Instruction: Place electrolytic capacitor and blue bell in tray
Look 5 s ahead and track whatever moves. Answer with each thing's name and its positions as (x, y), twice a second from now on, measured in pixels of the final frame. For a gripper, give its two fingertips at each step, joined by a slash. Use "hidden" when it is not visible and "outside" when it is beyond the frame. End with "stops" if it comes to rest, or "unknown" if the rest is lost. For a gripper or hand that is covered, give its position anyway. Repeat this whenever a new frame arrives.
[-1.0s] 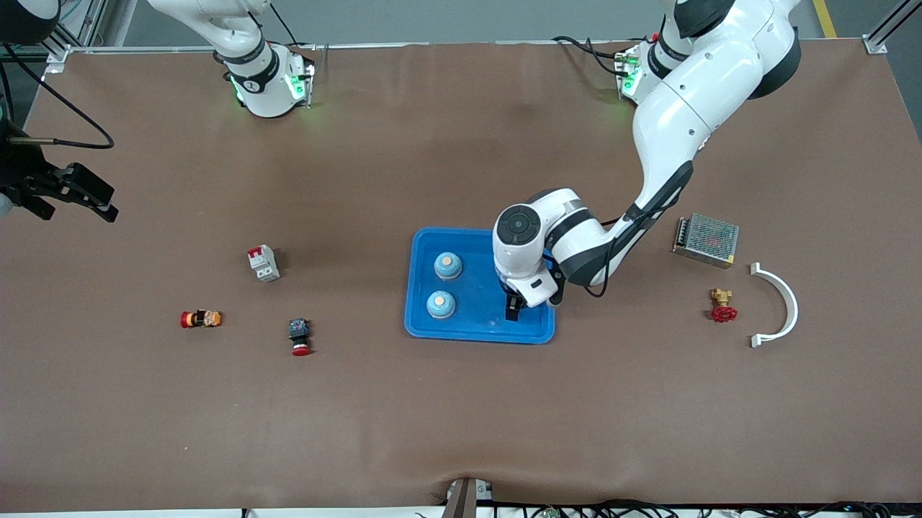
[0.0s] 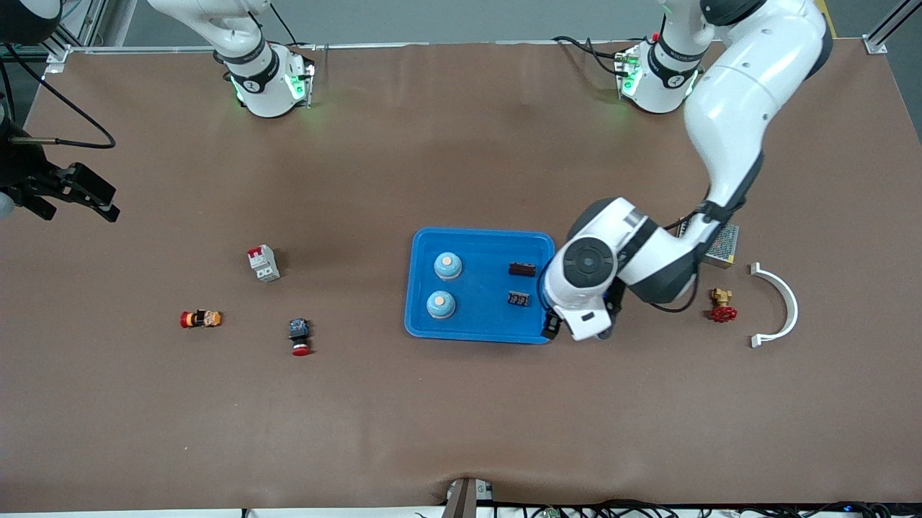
robot's left gripper: (550, 325)/(563, 287) (593, 330)/(612, 291) (631, 339)/(655, 304) (672, 348)/(702, 317) (714, 358)/(747, 332) (720, 371)/(760, 352) (696, 369)/(742, 361) (695, 364)/(744, 361) (770, 315)/(828, 321) (768, 247)/(828, 256) (782, 212)/(843, 222)
robot's right gripper: (56, 216)/(115, 217) (63, 216)/(122, 217) (63, 217)/(122, 217) (64, 217)/(122, 218) (62, 218)/(121, 218) (48, 217)/(107, 219) (37, 223)/(97, 225) (34, 233)/(93, 236) (40, 249)/(98, 252) (43, 240)/(103, 239) (22, 227)/(85, 225)

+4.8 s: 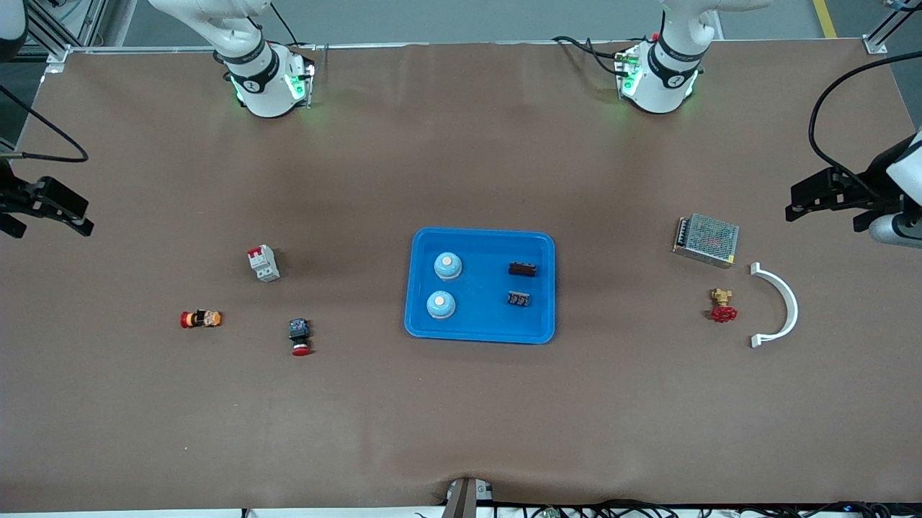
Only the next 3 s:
robot's left gripper: (788, 218)/(850, 227) (770, 216)/(831, 227) (761, 213)/(819, 223) (769, 217)/(828, 226) (782, 216)/(840, 224) (788, 218)/(852, 226) (785, 217)/(848, 225)

